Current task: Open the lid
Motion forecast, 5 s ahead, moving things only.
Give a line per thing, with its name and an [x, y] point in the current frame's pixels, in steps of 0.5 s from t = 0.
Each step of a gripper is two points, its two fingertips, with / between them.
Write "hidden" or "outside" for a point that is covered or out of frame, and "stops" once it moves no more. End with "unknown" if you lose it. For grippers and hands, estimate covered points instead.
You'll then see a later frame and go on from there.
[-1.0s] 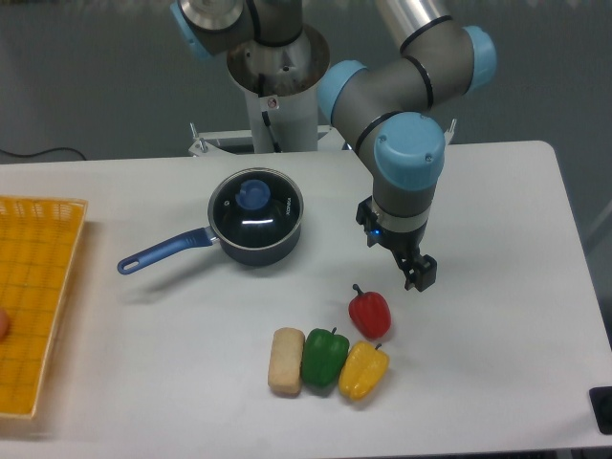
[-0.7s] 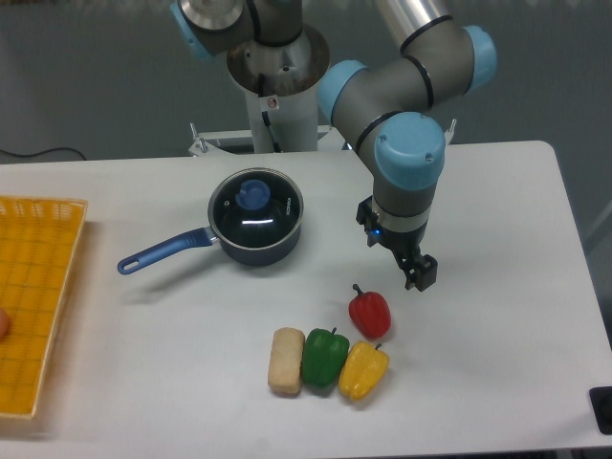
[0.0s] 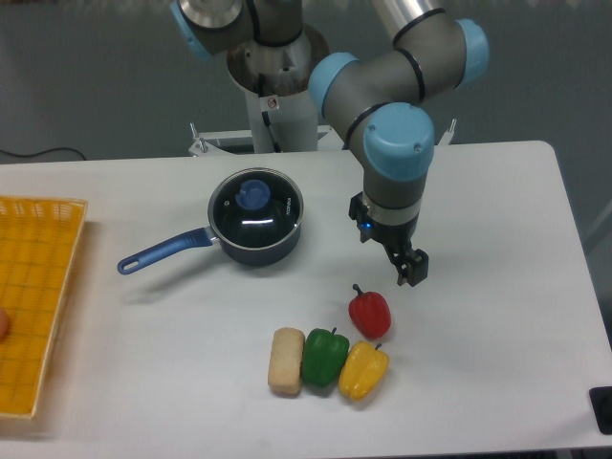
gripper: [403, 281]/[368, 242] [391, 266]/[357, 227] [342, 254]/[312, 215] [298, 244]/[275, 202] [286, 219]/[272, 176] [278, 212]/[269, 170] [259, 216]/[254, 174] [261, 215]/[258, 173] [261, 217]/[258, 175] [261, 218]/[258, 177] [261, 221]/[258, 182]

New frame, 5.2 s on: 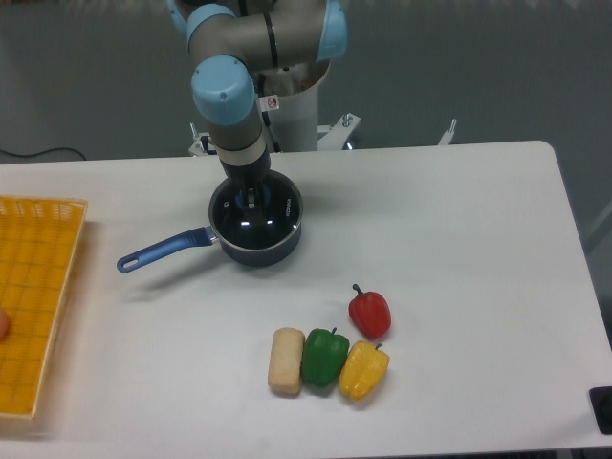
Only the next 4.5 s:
glass lid with blue knob: [255, 209] [256, 211] [257, 212] [258, 214] [259, 215] [260, 216] [261, 218] [262, 219] [268, 217] [277, 218]
gripper: [261, 222]/[258, 184] [261, 221]/[258, 186] [261, 220]/[259, 188] [261, 222]/[258, 191] [260, 222]/[257, 193] [260, 222]/[258, 194] [262, 222]/[260, 197] [263, 222]/[261, 199] [267, 219]/[265, 195] [282, 220]/[278, 196]

